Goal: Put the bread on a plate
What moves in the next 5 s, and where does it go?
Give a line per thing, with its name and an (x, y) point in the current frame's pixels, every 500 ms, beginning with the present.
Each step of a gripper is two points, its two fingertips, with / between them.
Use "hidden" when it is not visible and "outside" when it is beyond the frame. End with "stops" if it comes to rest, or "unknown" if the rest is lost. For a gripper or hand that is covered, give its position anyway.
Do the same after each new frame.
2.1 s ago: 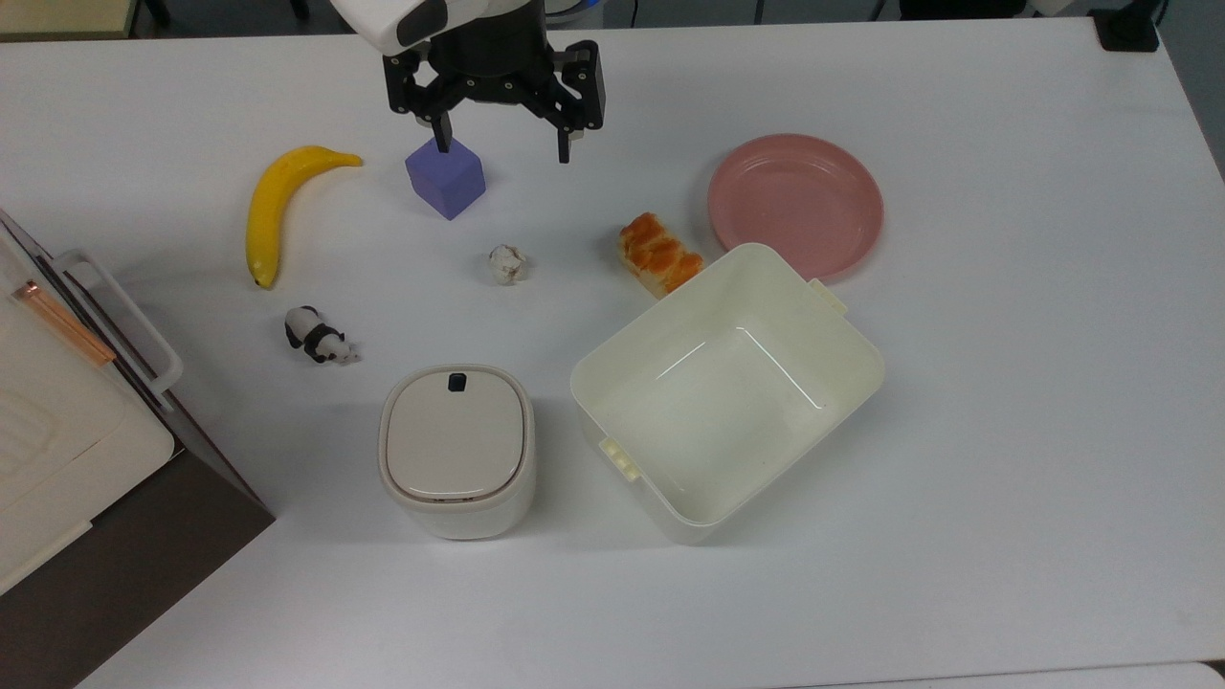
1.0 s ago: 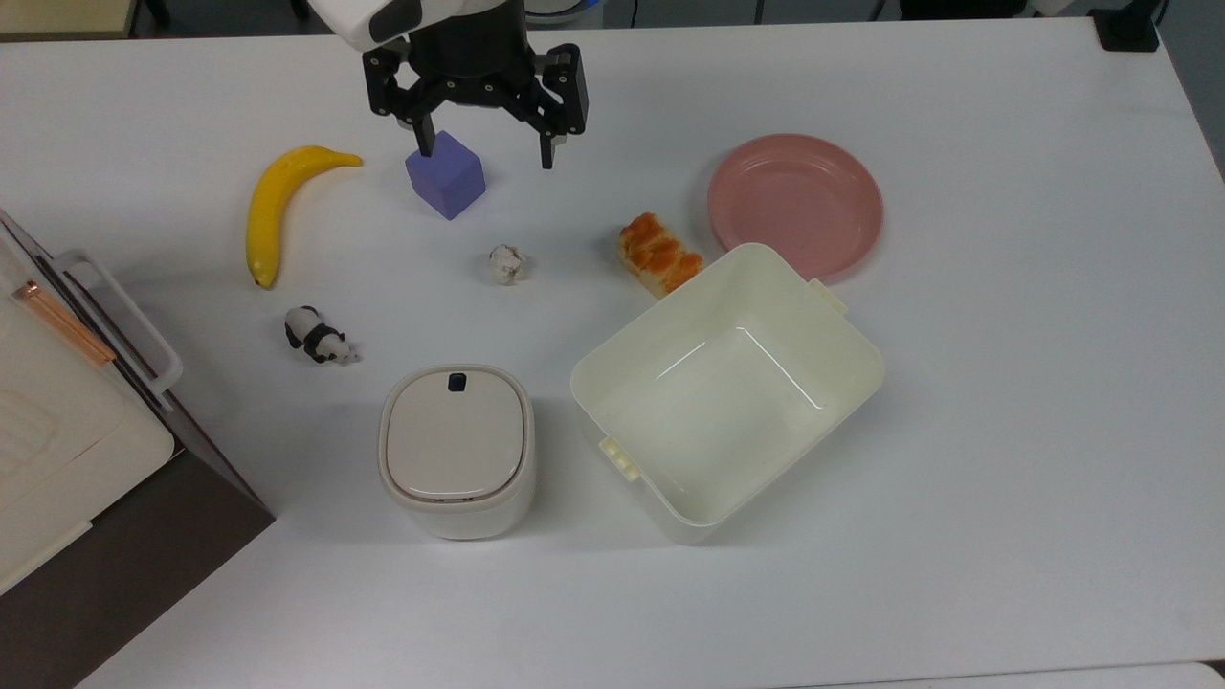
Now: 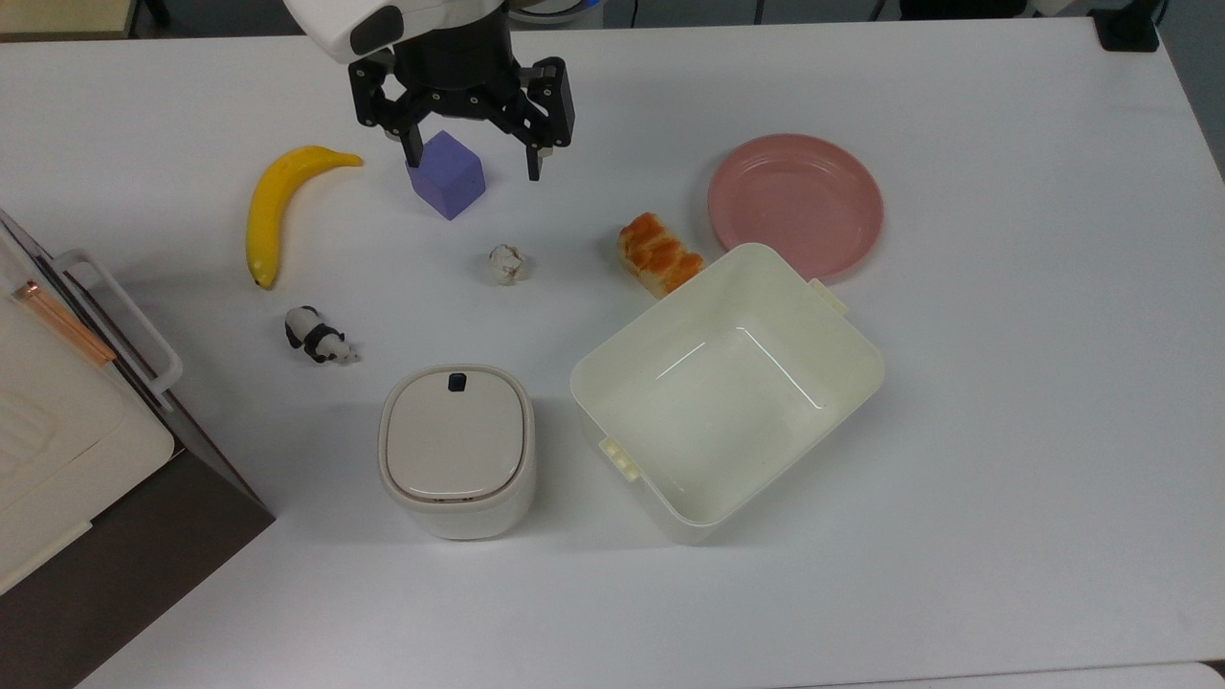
toasted bread loaf: (662, 258) (662, 258) (662, 258) (662, 258) (662, 258) (662, 258) (662, 258) (662, 258) (662, 258) (671, 237) (711, 191)
gripper: (418, 157)/(528, 169) (418, 157)/(528, 169) (428, 161)/(536, 170) (531, 194)/(627, 180) (616, 217)/(686, 189) (622, 228)/(688, 199) (634, 260)/(696, 229) (639, 262)/(699, 231) (648, 273)/(680, 256) (655, 265)/(675, 254) (702, 191)/(720, 180)

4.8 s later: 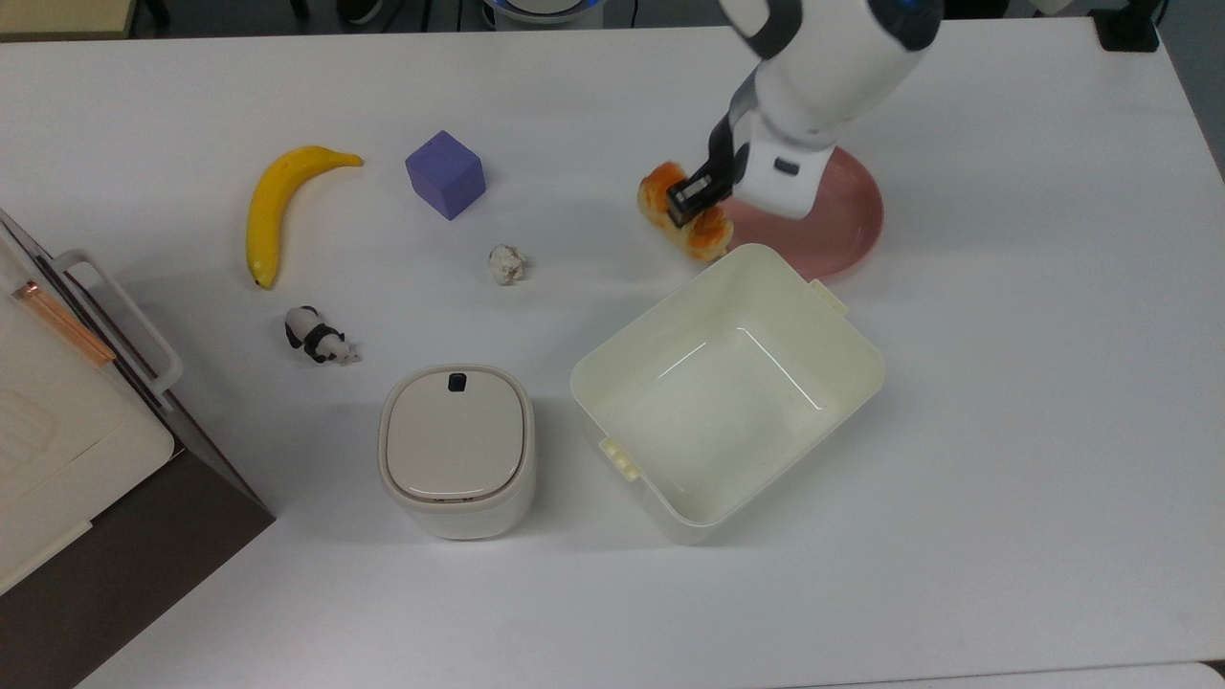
toasted bread loaf: (685, 211) (745, 171) (780, 175) (790, 185) stops
gripper: (677, 221)/(696, 211) (743, 177)/(759, 164) (774, 190)/(795, 169) (777, 202)/(821, 160) (702, 199)/(765, 165) (648, 183)/(723, 155) (495, 194)/(597, 181) (461, 177)/(571, 178) (429, 169)/(542, 175) (419, 161)/(533, 170) (418, 160)/(528, 173)

